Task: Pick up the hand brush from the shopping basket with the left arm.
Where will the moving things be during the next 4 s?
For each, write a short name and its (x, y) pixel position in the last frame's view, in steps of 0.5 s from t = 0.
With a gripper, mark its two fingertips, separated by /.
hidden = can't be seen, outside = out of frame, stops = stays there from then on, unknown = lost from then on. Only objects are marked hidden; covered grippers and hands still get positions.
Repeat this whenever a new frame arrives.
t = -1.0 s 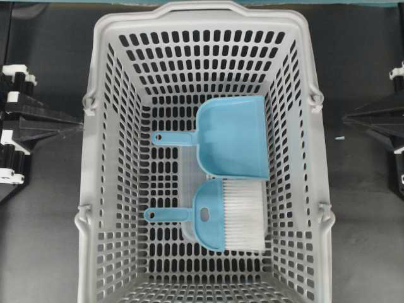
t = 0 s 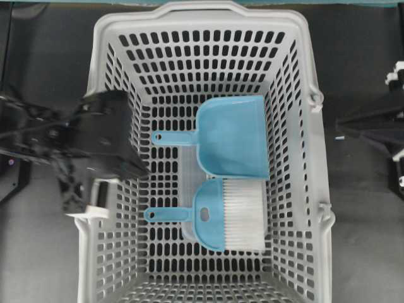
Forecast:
blue hand brush with white bristles: (215, 215) (215, 215) (215, 215) (215, 215) (215, 214) (215, 211) (215, 210) (218, 207) (216, 185)
robot's left gripper: (150, 171)/(150, 177) (171, 174)/(167, 222) (175, 190)/(175, 235) (167, 193)/(167, 235) (171, 195)/(171, 236) (175, 200)/(175, 232) (175, 210)/(175, 224) (181, 213)/(180, 228) (162, 182)/(163, 201)
robot's right gripper: (350, 136)/(349, 118) (352, 154)/(347, 101) (352, 154)/(347, 103) (351, 156)/(346, 105) (351, 157)/(346, 107) stops

